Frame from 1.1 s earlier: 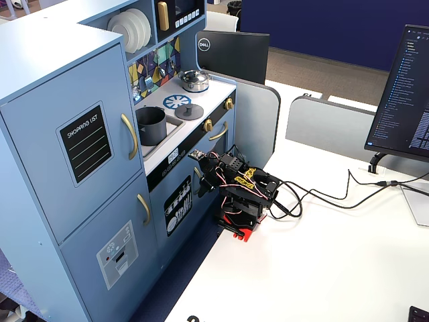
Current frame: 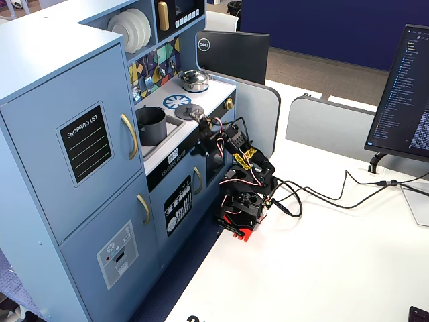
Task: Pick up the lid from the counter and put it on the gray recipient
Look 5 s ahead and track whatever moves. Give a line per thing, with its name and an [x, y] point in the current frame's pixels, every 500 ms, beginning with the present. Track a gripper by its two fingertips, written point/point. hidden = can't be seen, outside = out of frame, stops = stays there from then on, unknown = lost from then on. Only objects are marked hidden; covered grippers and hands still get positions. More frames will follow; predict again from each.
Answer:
gray round lid: [189, 111] [189, 111] [189, 111] [189, 111] [189, 111] [189, 111] [189, 111] [183, 105] [176, 98] [169, 94] [162, 102]
black robot gripper: [194, 155]/[190, 153] [195, 124]/[195, 122] [190, 112]/[198, 109] [182, 113]/[198, 107] [179, 110]/[195, 106] [180, 110]/[194, 105] [183, 108]/[190, 106] [178, 102]/[185, 100] [172, 95]/[178, 93] [166, 91]/[171, 89] [157, 100]/[162, 97]

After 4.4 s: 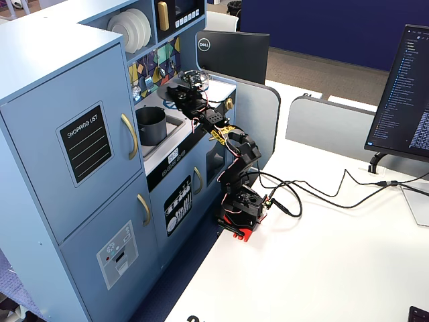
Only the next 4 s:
gray round lid: [170, 92] [163, 100] [156, 108] [150, 115] stops
black robot gripper: [168, 89]/[173, 87] [159, 98]/[164, 96] [150, 107]/[155, 104] [143, 115]/[149, 111] [142, 119]/[155, 111] [189, 152]/[194, 144] [194, 194]/[191, 186] [197, 196]/[193, 190] [200, 199]/[194, 194]

